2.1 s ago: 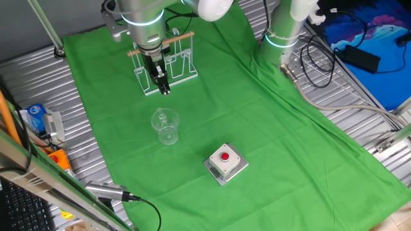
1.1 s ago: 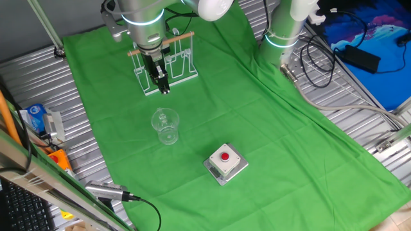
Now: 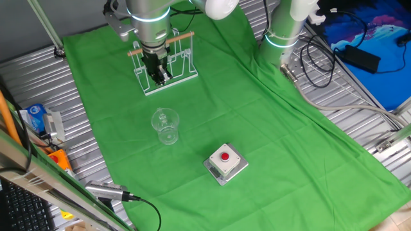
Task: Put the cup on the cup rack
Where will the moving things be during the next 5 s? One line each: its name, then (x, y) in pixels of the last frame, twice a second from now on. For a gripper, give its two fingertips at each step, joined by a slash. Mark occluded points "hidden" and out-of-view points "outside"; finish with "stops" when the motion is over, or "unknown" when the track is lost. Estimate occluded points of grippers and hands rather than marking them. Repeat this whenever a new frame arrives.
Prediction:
gripper: (159, 86)/(159, 86) (159, 86)/(159, 86) (159, 86)/(159, 86) (159, 86)/(159, 86) (159, 86)/(159, 86) (160, 85)/(160, 85) (158, 98)/(158, 98) (157, 109)/(157, 109) (154, 120)/(146, 119) (158, 124)/(147, 123) (161, 126)/(150, 125)

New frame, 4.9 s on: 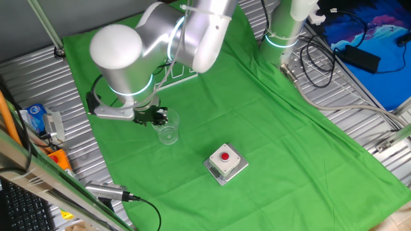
clear cup with handle: (166, 126) (168, 126) (173, 124) (177, 122) (171, 123) (162, 121) stops
gripper: (159, 125)/(148, 125) (163, 125)/(152, 125) (164, 121)/(161, 120) (168, 117)/(167, 117) (162, 118)/(161, 118) (154, 116)/(153, 116) (154, 117)/(153, 117) (154, 118)/(153, 118) (152, 118)/(151, 118) (153, 118)/(152, 118) (158, 118)/(149, 118)

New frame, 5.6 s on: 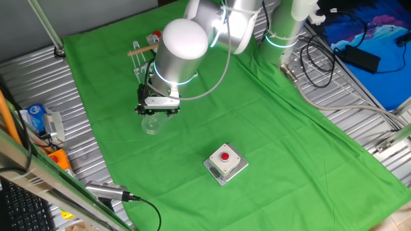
clear cup with handle: (158, 120) (162, 119) (166, 119) (169, 120) (169, 119) (168, 121) (166, 120) stops
gripper: (168, 115)/(145, 116) (169, 115)/(146, 116) (170, 117)/(147, 117) (172, 120)/(150, 120) (171, 121)/(149, 120) (169, 124)/(146, 122) (167, 123)/(144, 122) (166, 123)/(143, 121) (166, 124)/(143, 122) (167, 126)/(144, 123) (168, 128)/(145, 125)

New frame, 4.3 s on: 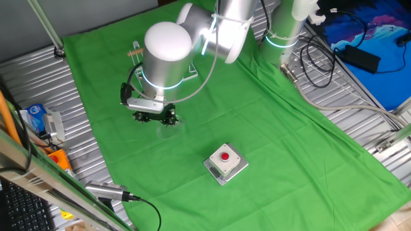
gripper: (167, 126)/(144, 123) (168, 127)/(145, 124) (167, 127)/(144, 124) (161, 117)/(138, 115) (158, 100)/(134, 101) (159, 100)/(135, 101) (159, 99)/(136, 101) (159, 99)/(136, 103) (159, 98)/(136, 103) (162, 97)/(140, 104) (159, 102)/(138, 108)

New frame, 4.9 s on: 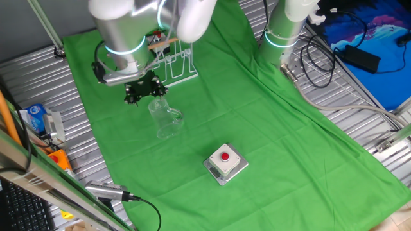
gripper: (160, 99)/(139, 105) (162, 102)/(136, 109) (164, 105)/(138, 111) (165, 104)/(139, 111) (162, 107)/(142, 111) (162, 106)/(142, 111) stops

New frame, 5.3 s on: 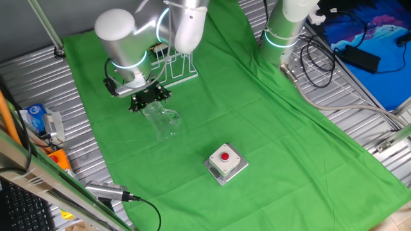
clear cup with handle: (162, 121) (162, 121) (162, 121) (162, 121) (160, 123) (160, 123) (160, 123) (160, 123) (157, 122) (153, 117) (152, 119)
gripper: (166, 102)/(142, 113) (165, 105)/(141, 115) (165, 106)/(141, 115) (163, 108)/(142, 116) (163, 109)/(143, 115) (163, 109)/(143, 115) (163, 109)/(143, 115) (163, 109)/(143, 115) (161, 109)/(142, 114) (157, 103)/(137, 106) (156, 103)/(136, 106)

